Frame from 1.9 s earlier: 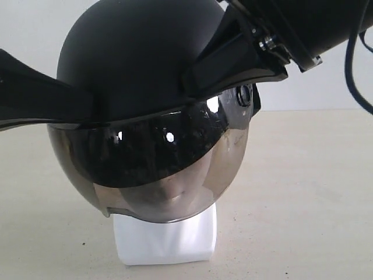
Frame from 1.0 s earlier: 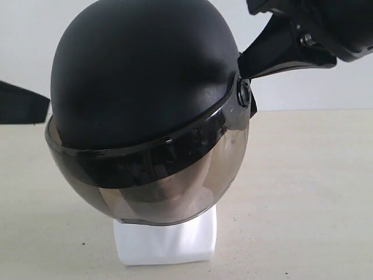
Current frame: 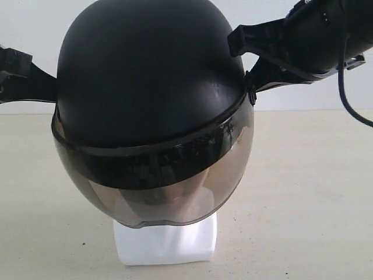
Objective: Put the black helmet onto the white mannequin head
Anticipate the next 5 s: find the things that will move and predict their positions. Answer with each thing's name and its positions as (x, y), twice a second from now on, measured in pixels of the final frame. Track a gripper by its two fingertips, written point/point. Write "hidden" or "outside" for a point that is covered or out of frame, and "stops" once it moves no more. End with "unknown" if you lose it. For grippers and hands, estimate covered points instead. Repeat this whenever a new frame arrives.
black helmet with tinted visor: (153, 109) (158, 108) (162, 108) (157, 107) (153, 108) stops
robot's left gripper: (77, 93)/(79, 92) (79, 83)/(80, 82) (78, 82)/(79, 81) (60, 45)/(62, 44) (54, 46)/(55, 45) outside outside outside outside stops
robot's right gripper: (243, 85)/(243, 85) (241, 94)/(241, 94) (261, 81)/(261, 81) (285, 57)/(285, 57) (283, 36)/(283, 36) (293, 68)/(293, 68) stops

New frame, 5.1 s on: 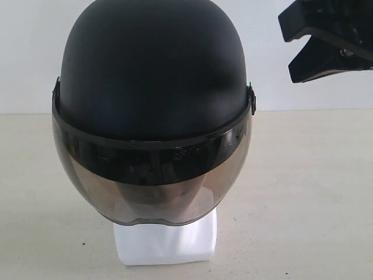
robot's right gripper: (293, 69)/(293, 69) (293, 69)/(293, 69) (293, 69)/(293, 69) (293, 69)/(293, 69) (293, 69)/(293, 69) (310, 52)/(311, 52) outside outside outside outside outside

